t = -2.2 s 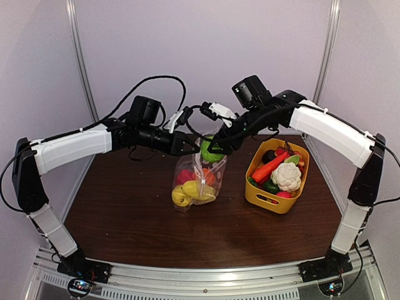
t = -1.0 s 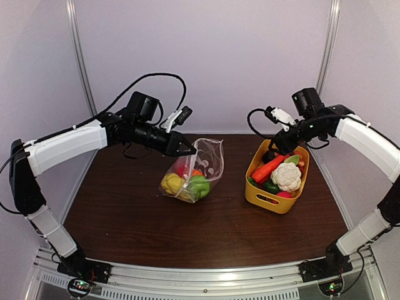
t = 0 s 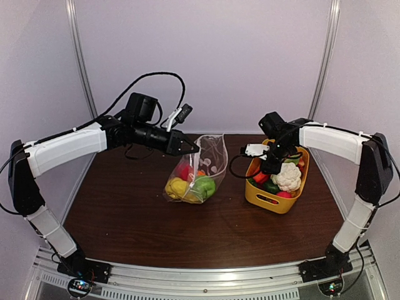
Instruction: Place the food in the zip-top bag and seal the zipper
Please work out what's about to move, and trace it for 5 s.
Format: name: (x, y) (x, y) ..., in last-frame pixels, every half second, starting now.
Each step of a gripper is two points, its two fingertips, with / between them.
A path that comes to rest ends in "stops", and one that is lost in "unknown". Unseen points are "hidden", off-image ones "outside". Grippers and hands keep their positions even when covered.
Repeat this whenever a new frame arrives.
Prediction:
clear zip-top bag: (199, 171) (200, 171) (200, 172) (200, 171) (199, 170) (198, 170) (199, 170) (201, 170) (203, 170) (209, 170) (213, 169)
green apple: (204, 187) (204, 187) (205, 187) (205, 187) (207, 184) (208, 183) (208, 183) (209, 183) (211, 185) (217, 183) (221, 180)
white cauliflower: (287, 174) (287, 174) (287, 174) (287, 174) (287, 174) (287, 174) (287, 174) (286, 174) (289, 159) (270, 133) (240, 126)
yellow lemon: (188, 192) (189, 192) (189, 193) (189, 193) (189, 190) (189, 189) (189, 189) (189, 189) (192, 190) (198, 190) (203, 189)
yellow pear-like fruit: (176, 188) (176, 189) (177, 190) (177, 190) (176, 190) (175, 189) (175, 189) (175, 189) (177, 190) (183, 191) (189, 191)
red apple: (184, 172) (185, 172) (186, 173) (186, 173) (185, 172) (183, 172) (182, 172) (182, 172) (184, 173) (189, 173) (195, 172)
small orange fruit: (198, 177) (199, 177) (199, 178) (199, 177) (197, 176) (196, 177) (196, 176) (196, 176) (199, 177) (204, 176) (209, 175)
robot's left gripper: (198, 150)/(198, 150) (198, 150)/(198, 150) (198, 149)/(198, 149) (198, 149)/(198, 149) (198, 147)/(198, 147) (199, 147)/(199, 147) (202, 146)/(202, 146) (204, 147)/(204, 147) (208, 146)/(208, 146) (213, 143)/(213, 143) (216, 140)/(216, 140)
robot's right gripper: (264, 173)/(267, 163) (265, 178)/(266, 165) (267, 171)/(268, 164) (268, 155)/(272, 146) (274, 152)/(283, 148) (273, 160)/(284, 158) (283, 166)/(295, 157) (285, 178)/(296, 169) (293, 157)/(300, 151) (278, 131)/(281, 126) (246, 124)/(246, 121)

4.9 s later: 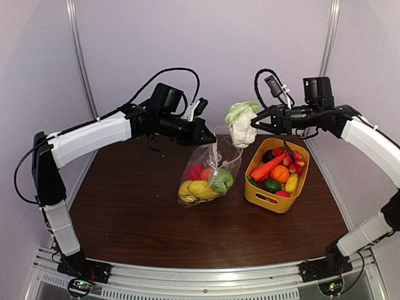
clear zip-top bag: (212, 169) (218, 170) (208, 169) (211, 165) (206, 158) (193, 162) (193, 164) (195, 163) (197, 164) stops
green apple: (221, 181) (227, 179) (219, 178) (226, 169) (215, 171) (196, 178) (196, 180) (198, 181) (200, 182) stops
white cauliflower: (242, 124) (230, 139) (228, 149) (224, 140) (208, 145) (198, 157) (202, 160) (203, 160) stops
orange carrot with green leaves: (266, 169) (266, 169) (266, 169) (266, 169) (266, 169) (266, 169) (266, 169) (265, 171) (264, 170) (263, 168) (265, 153)
yellow lemon: (202, 189) (209, 188) (200, 187) (212, 184) (199, 180) (178, 176) (179, 175) (181, 176) (182, 177) stops
yellow pear-like fruit: (188, 191) (197, 191) (184, 193) (199, 196) (190, 189) (164, 174) (164, 175) (167, 177) (168, 178) stops
red apple: (194, 172) (203, 171) (184, 171) (190, 175) (192, 170) (175, 158) (178, 161) (180, 163) (182, 164) stops
small orange fruit: (208, 175) (215, 174) (202, 173) (208, 171) (204, 170) (186, 165) (188, 166) (190, 167) (192, 168) stops
robot's left gripper: (215, 141)/(216, 141) (218, 139)/(218, 138) (216, 136)/(216, 136) (220, 132)/(220, 132) (191, 120)/(191, 120) (201, 140)/(201, 140) (203, 140)/(203, 140) (205, 139)/(205, 139) stops
robot's right gripper: (250, 123)/(250, 121) (237, 139)/(238, 137) (234, 151)/(237, 146) (223, 140)/(233, 131) (262, 105)/(272, 93) (273, 152)/(284, 148) (273, 156)/(285, 158) (269, 160)/(279, 164) (265, 163)/(274, 169) (264, 161)/(269, 166) (270, 148)/(274, 152)

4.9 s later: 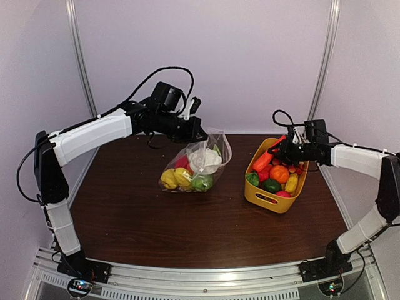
clear zip-top bag: (199, 163) (201, 163) (207, 164) (200, 158) (186, 163) (206, 159) (211, 161) (206, 167) (203, 165) stops
green apple: (202, 181) (205, 182) (216, 181) (204, 175) (192, 179) (213, 181) (217, 184) (214, 183) (211, 184) stops
white cauliflower: (206, 160) (208, 160) (214, 158) (203, 151) (189, 154) (204, 158) (205, 163) (200, 164) (198, 163) (193, 159) (197, 160)
orange carrot with green leaves: (264, 159) (265, 133) (245, 118) (226, 129) (213, 128) (221, 129) (225, 129) (220, 133) (218, 156) stops
yellow lemon: (184, 178) (186, 178) (197, 181) (183, 172) (169, 177) (197, 182) (202, 186) (196, 187) (192, 184) stops
yellow pear-like fruit: (170, 179) (172, 180) (183, 185) (166, 173) (147, 180) (189, 181) (197, 184) (186, 190) (181, 186) (176, 183) (179, 184)
red apple: (184, 165) (186, 165) (195, 167) (179, 156) (158, 162) hidden hidden hidden hidden (180, 168) hidden
small orange fruit: (193, 169) (195, 169) (204, 171) (191, 162) (176, 167) hidden hidden hidden hidden hidden hidden
robot's left gripper: (207, 138)/(207, 138) (209, 138)/(209, 138) (214, 133)/(214, 133) (217, 122)/(217, 122) (212, 119)/(212, 119) (199, 131)/(199, 131) (200, 137)/(200, 137) (203, 133)/(203, 133) (201, 130)/(201, 130) (203, 127)/(203, 127) (204, 128)/(204, 128)
robot's right gripper: (269, 151)/(273, 155) (271, 123)/(275, 125) (250, 103)/(253, 103) (226, 123)/(230, 121) (213, 123)/(217, 122) (223, 123)/(227, 122) (228, 122)/(232, 120) (217, 127)/(221, 122) (215, 157)/(218, 150) (214, 145)/(218, 140) (208, 156)/(217, 146)

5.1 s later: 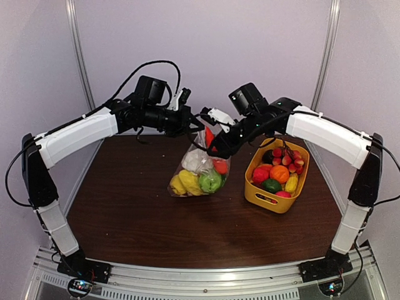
clear zip-top bag: (202, 164) (205, 160) (207, 160) (211, 137) (219, 150) (209, 162) (211, 180) (212, 183) (210, 183) (210, 179) (211, 177)
green apple: (210, 181) (212, 178) (217, 173) (214, 158) (230, 162) (211, 181) (212, 204) (212, 208) (211, 206) (210, 201) (210, 199)
white cauliflower: (198, 161) (198, 159) (198, 161) (204, 141) (212, 151) (199, 160) (206, 181) (207, 184) (206, 184) (205, 182) (204, 181)
orange carrot with green leaves: (217, 155) (216, 150) (215, 144) (216, 132) (231, 141) (223, 159) (229, 179) (231, 183) (228, 182) (226, 178) (227, 175)
yellow lemon: (191, 182) (194, 181) (201, 183) (200, 161) (215, 172) (193, 181) (195, 203) (195, 207) (194, 205) (193, 202) (194, 201)
yellow pear-like fruit: (179, 184) (183, 184) (190, 192) (197, 165) (207, 182) (183, 183) (188, 203) stops
robot's left gripper: (203, 128)/(203, 127) (200, 127)/(201, 127) (201, 129)/(201, 129) (194, 109)/(194, 109) (206, 113)/(206, 113) (209, 130)/(210, 130) (209, 147)/(209, 147) (211, 152)/(211, 152) (205, 147)/(210, 151) (161, 169)/(171, 183) (173, 172)/(182, 183)
robot's right gripper: (209, 153)/(219, 142) (228, 136)/(240, 127) (224, 129)/(224, 129) (232, 114)/(232, 114) (227, 119)/(227, 119) (233, 112)/(245, 108) (253, 150)/(253, 135) (245, 157)/(242, 143) (240, 152)/(240, 152) (240, 143)/(240, 143) (239, 144)/(239, 144)

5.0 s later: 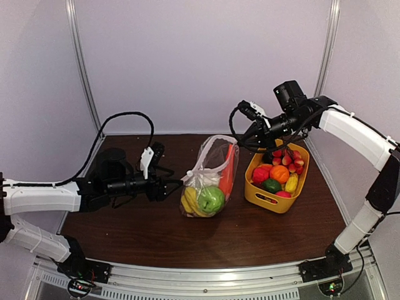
clear zip-top bag: (211, 178) (211, 178) (209, 169) (209, 177) (209, 180) (207, 182) (200, 186) (198, 190) (198, 190) (197, 190) (204, 187)
green apple: (211, 199) (211, 199) (201, 182) (199, 188) (198, 188) (190, 189) (179, 188) (176, 189) (178, 192) (179, 195) (188, 196)
white cauliflower: (204, 181) (205, 181) (207, 173) (207, 182) (206, 185) (203, 185) (194, 188) (193, 191) (193, 192) (191, 192) (200, 192)
orange carrot with green leaves: (227, 175) (227, 174) (225, 171) (223, 181) (222, 184) (217, 191) (207, 199) (204, 204) (206, 202) (206, 204) (214, 197)
yellow lemon: (194, 201) (194, 201) (191, 190) (194, 201) (192, 203) (183, 203) (171, 201) (168, 202) (169, 205) (169, 207) (180, 211)
yellow pear-like fruit: (189, 202) (189, 202) (190, 197) (192, 207) (190, 209) (180, 206) (166, 203) (164, 203) (164, 207) (164, 212) (176, 216)
red apple: hidden hidden (224, 194) (226, 205) (225, 209) (217, 212) (200, 220) (195, 224) (199, 225) (199, 227) (214, 222)
robot's left gripper: (174, 172)/(182, 182) (186, 179)/(188, 182) (181, 153)/(181, 153) (169, 159)/(170, 159) (173, 156)/(173, 156) (175, 152)/(175, 153) (175, 149)/(175, 149) (175, 149)/(176, 149) (175, 150)/(175, 151) (175, 155)/(175, 156) (172, 152)/(173, 153)
robot's right gripper: (239, 144)/(239, 144) (240, 144)/(240, 144) (247, 135)/(247, 135) (248, 143)/(248, 143) (246, 139)/(244, 128) (207, 145)/(205, 130) (185, 148)/(186, 139) (181, 149)/(182, 143) (182, 145)/(183, 144) (193, 155)/(193, 153) (208, 154)/(208, 152)

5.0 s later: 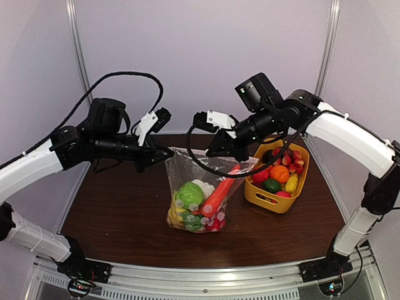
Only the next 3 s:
clear zip-top bag: (204, 187) (203, 183) (202, 180) (201, 172) (196, 146) (202, 176) (204, 194)
green apple: (189, 196) (189, 189) (189, 188) (188, 179) (186, 153) (195, 187) (194, 206)
white cauliflower: (201, 192) (201, 184) (200, 183) (198, 174) (196, 143) (206, 165) (209, 182)
orange carrot with green leaves: (215, 196) (216, 188) (215, 187) (212, 180) (208, 153) (218, 186) (222, 207)
yellow lemon: (181, 211) (182, 203) (182, 202) (180, 192) (180, 152) (191, 169) (191, 179)
yellow pear-like fruit: (177, 217) (179, 207) (179, 206) (178, 197) (178, 156) (191, 159) (191, 165)
red apple: (215, 222) (217, 211) (216, 210) (214, 202) (204, 162) hidden (221, 169)
robot's left gripper: (172, 152)/(172, 153) (168, 153)/(168, 153) (166, 151)/(166, 151) (170, 145)/(170, 145) (167, 117)/(168, 118) (149, 152)/(161, 164) (132, 115)/(156, 123)
robot's right gripper: (210, 153)/(210, 152) (230, 153)/(230, 152) (247, 152)/(247, 150) (248, 149)/(248, 147) (235, 122)/(235, 121) (234, 169)/(234, 156) (284, 115)/(302, 109)

